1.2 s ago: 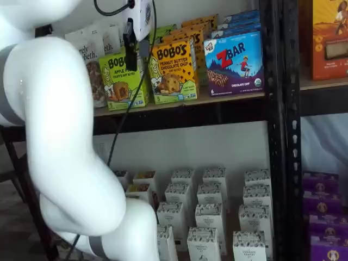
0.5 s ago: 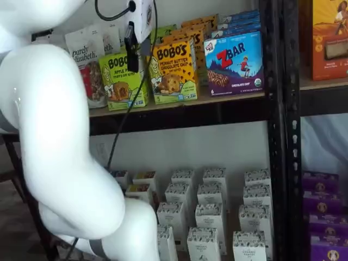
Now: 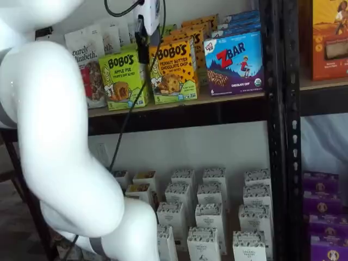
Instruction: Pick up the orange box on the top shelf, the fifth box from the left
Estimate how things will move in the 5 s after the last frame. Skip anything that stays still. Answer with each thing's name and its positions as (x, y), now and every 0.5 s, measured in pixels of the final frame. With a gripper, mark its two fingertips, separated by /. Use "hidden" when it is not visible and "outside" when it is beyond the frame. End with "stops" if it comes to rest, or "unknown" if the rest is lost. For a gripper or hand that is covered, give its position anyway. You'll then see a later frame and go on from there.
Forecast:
gripper: (145, 61)/(156, 44) (156, 55)/(165, 34) (165, 49)/(171, 29) (165, 49)/(171, 32) (167, 49)/(173, 32) (166, 51)/(173, 37) (165, 56)/(172, 44) (163, 62)/(171, 51) (164, 67)/(171, 57) (164, 68)/(170, 60) (164, 68)/(169, 61)

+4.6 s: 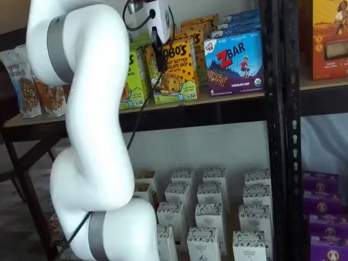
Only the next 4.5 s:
orange Bobo's peanut butter box: (173, 71) (173, 71) (172, 71) (172, 71) (171, 72) (169, 71) (165, 69) (158, 65) (159, 70) (161, 79)
gripper: (164, 68)/(170, 60) (164, 68)/(169, 61) (164, 68)/(169, 60) (165, 67)/(168, 62) (165, 67)/(168, 63) (164, 67)/(167, 63) (158, 62)/(161, 58) (151, 58)/(154, 52) (151, 65)/(154, 59) (151, 72)/(155, 66)

